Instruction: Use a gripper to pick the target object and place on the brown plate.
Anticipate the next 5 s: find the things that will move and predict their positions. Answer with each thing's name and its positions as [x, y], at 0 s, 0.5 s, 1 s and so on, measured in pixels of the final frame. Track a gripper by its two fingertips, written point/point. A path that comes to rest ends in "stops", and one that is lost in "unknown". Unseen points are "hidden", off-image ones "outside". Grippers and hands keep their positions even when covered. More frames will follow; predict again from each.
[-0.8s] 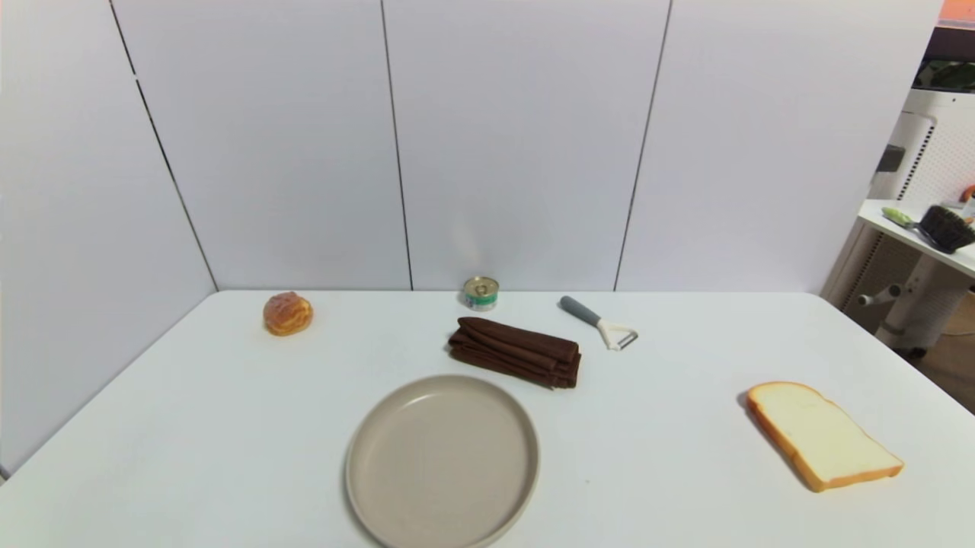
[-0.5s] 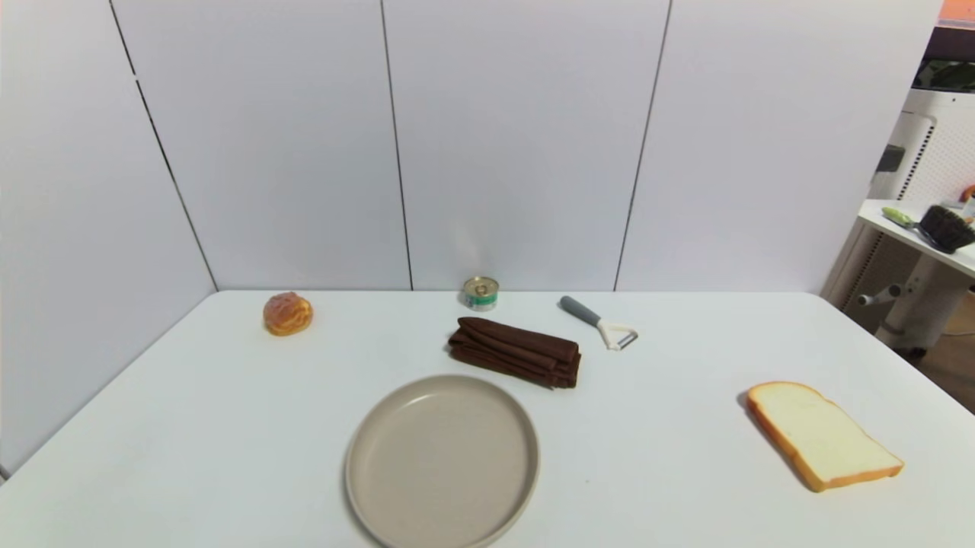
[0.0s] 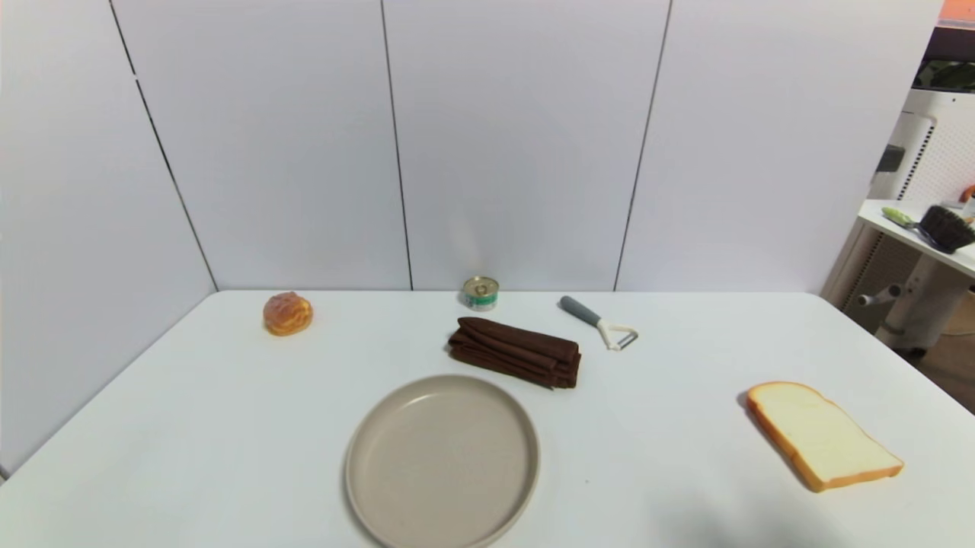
robot's right gripper: outside [718, 239]/[768, 181] [569, 286]/[602, 239] [527, 312]/[556, 272] [512, 343]/[538, 301] [512, 352]/[538, 310] [509, 359]/[534, 317] [503, 364]/[528, 322] [505, 367]/[530, 325] [513, 354]/[525, 334] [521, 340]/[524, 336]

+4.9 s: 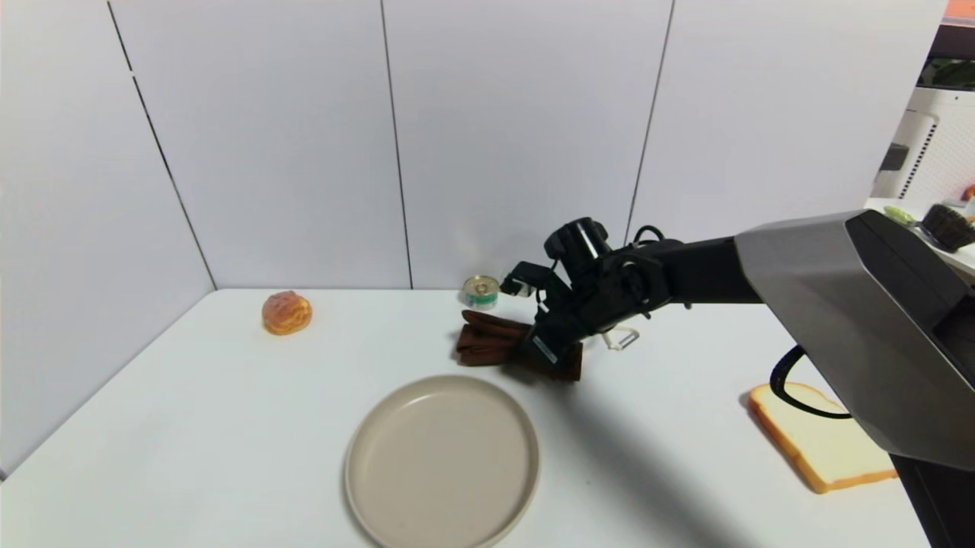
folded brown cloth: [519, 346] [506, 337] [495, 341] [472, 377] [464, 407] [458, 438] stops
robot's right gripper: [521, 343]/[524, 339] [521, 308]/[524, 303] [497, 336]/[500, 329] [478, 372]/[480, 364] [463, 403]/[476, 364] [464, 390]/[494, 334] [635, 317]/[682, 285] [898, 367]/outside outside outside outside

